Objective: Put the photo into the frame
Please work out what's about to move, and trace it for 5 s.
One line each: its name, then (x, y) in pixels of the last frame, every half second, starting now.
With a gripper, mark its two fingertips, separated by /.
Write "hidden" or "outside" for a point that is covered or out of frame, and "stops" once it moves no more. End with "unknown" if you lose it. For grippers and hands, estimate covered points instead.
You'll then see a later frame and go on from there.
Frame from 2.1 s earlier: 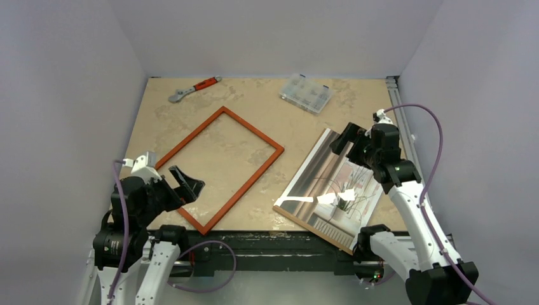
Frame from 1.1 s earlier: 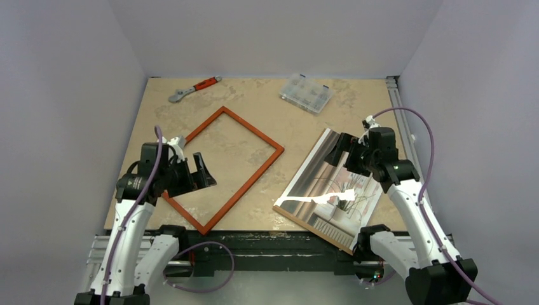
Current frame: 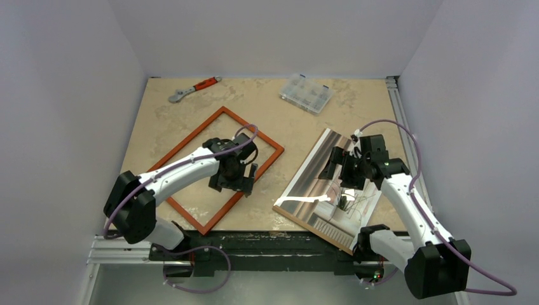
wooden picture frame: (215, 165) (215, 165) (219, 167) (224, 170) (225, 170) (225, 168) (226, 166) (226, 166) (226, 166) (234, 165) (245, 166)
robot's left gripper: (223, 191)/(246, 195) (237, 179)/(261, 185) (253, 177)/(275, 181) (269, 176)/(277, 177) (268, 153)/(278, 152) (258, 163)/(282, 164) (247, 193)/(270, 198) (246, 207)/(267, 211) (252, 214)/(254, 215) (255, 212)/(258, 213) (262, 220)/(265, 221)
robot's right gripper: (320, 176)/(339, 183) (318, 177)/(337, 184) (318, 175)/(337, 182) (319, 174)/(338, 181) (318, 175)/(337, 182) (320, 175)/(339, 181) (321, 184)/(339, 190) (319, 187)/(337, 194) (317, 189)/(335, 195) (309, 178)/(322, 186) (292, 163)/(300, 173)

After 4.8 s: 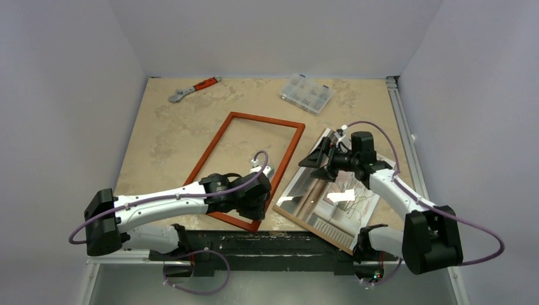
wooden picture frame: (243, 165) (248, 166) (253, 166) (260, 161) (264, 161) (264, 161) (263, 160) (259, 167) (248, 164) (235, 168) (225, 169)
robot's left gripper: (260, 215)/(263, 216) (262, 225)/(265, 226) (249, 208)/(272, 219) (261, 188)/(287, 203) (268, 187)/(287, 198) (272, 186)/(284, 193) (273, 190)/(278, 193) (270, 188)/(275, 192) (250, 166)/(255, 168) (224, 163)/(229, 163) (205, 164)/(209, 164)
robot's right gripper: (300, 164)/(309, 174) (287, 163)/(291, 170) (292, 157)/(293, 159) (298, 149)/(299, 151) (301, 150)/(302, 152) (300, 150)/(301, 152) (300, 150)/(301, 152) (295, 145)/(304, 155) (297, 140)/(307, 150) (300, 151)/(312, 159) (300, 162)/(312, 169)

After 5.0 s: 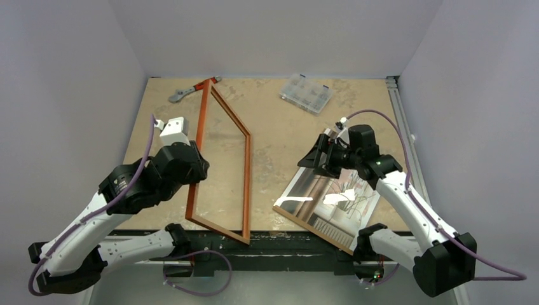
wooden picture frame: (224, 169) (229, 154) (231, 147) (229, 149) (228, 150) (227, 151) (230, 151) (233, 149) (233, 152) (228, 155) (223, 158)
robot's left gripper: (204, 164)/(209, 163) (201, 152)/(205, 151) (193, 154)/(198, 154) (190, 161)/(194, 161) (188, 163)/(192, 162) (176, 168)/(201, 166) (174, 160)/(201, 158) (188, 168)/(212, 166) (190, 176)/(213, 173) (193, 182)/(216, 178) (197, 187)/(219, 183)
robot's right gripper: (300, 163)/(312, 170) (299, 172)/(312, 179) (291, 181)/(304, 186) (271, 182)/(279, 184) (271, 184)/(272, 184) (271, 183)/(272, 184) (273, 182)/(274, 183) (274, 181)/(275, 182) (273, 180)/(275, 181) (272, 179)/(274, 179) (266, 179)/(268, 179)

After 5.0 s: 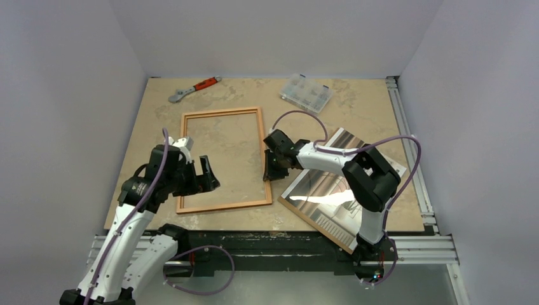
robot's left gripper: (197, 187)/(219, 183) (211, 190)/(231, 184) (249, 172)/(269, 170) (266, 173)/(272, 173) (267, 169)/(268, 169) (257, 170)/(275, 174) (274, 160)/(295, 164) (282, 179)/(303, 182) stops
robot's right gripper: (265, 179)/(268, 179) (256, 176)/(273, 176) (293, 171)/(310, 175) (310, 185)/(328, 188) (311, 191)/(330, 195) (311, 192)/(329, 196) (313, 191)/(335, 198) (338, 185)/(359, 200) (371, 184)/(384, 205) (374, 190)/(383, 211) (366, 187)/(378, 206)

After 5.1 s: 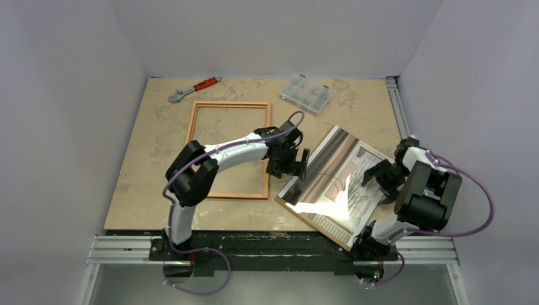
plant photo on backing board: (340, 185) (333, 179) (329, 174) (324, 169) (323, 169) (321, 169) (317, 169) (315, 168) (309, 168) stops
clear plastic sheet: (340, 185) (333, 179) (329, 174) (324, 169) (323, 169) (321, 169) (317, 169) (315, 168) (309, 168) (306, 168) (290, 162)
robot's left gripper: (282, 177)/(304, 180) (278, 181)/(299, 184) (274, 176)/(295, 177) (277, 170)/(297, 170) (280, 170)/(295, 170) (281, 164)/(298, 165) (275, 174)/(289, 172) (277, 170)/(286, 166) (281, 173)/(289, 168) (277, 174)/(279, 173) (266, 159)/(266, 159)
robot's right gripper: (363, 185)/(376, 202) (350, 163)/(367, 178) (347, 155)/(364, 170) (345, 173)/(360, 186) (342, 174)/(357, 185) (341, 175)/(356, 185) (336, 175)/(352, 184) (335, 175)/(351, 185) (330, 174)/(345, 184) (328, 174)/(342, 184) (330, 172)/(348, 183)

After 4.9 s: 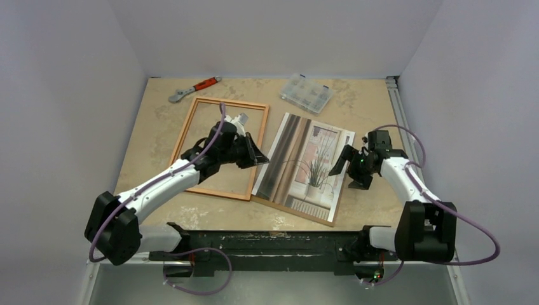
wooden picture frame: (219, 147) (219, 147) (219, 147) (219, 147) (219, 147) (219, 147) (219, 147) (219, 147) (219, 147) (220, 148) (241, 157)
plant photo on backing board: (305, 169) (305, 169) (305, 169) (305, 169) (305, 169) (305, 169) (305, 169) (305, 169) (305, 169) (306, 169) (325, 165)
clear plastic sheet: (294, 163) (263, 157) (250, 156) (250, 156) (250, 156) (250, 156) (250, 156) (255, 157) (271, 147) (297, 137) (312, 132)
robot's left gripper: (268, 160)/(268, 160) (227, 154)/(227, 154) (191, 172)/(213, 164) (200, 188)/(220, 180) (197, 181)/(217, 172) (206, 179)/(223, 170) (210, 177)/(225, 169) (211, 178)/(226, 170) (226, 174)/(241, 168) (251, 177)/(264, 172) (279, 185)/(291, 182)
robot's right gripper: (330, 174)/(347, 185) (331, 167)/(349, 178) (318, 165)/(336, 174) (284, 156)/(298, 161) (279, 152)/(291, 158) (275, 152)/(285, 159) (274, 151)/(278, 156) (277, 156)/(277, 156) (292, 138)/(292, 138) (326, 117)/(326, 117) (341, 112)/(341, 112)

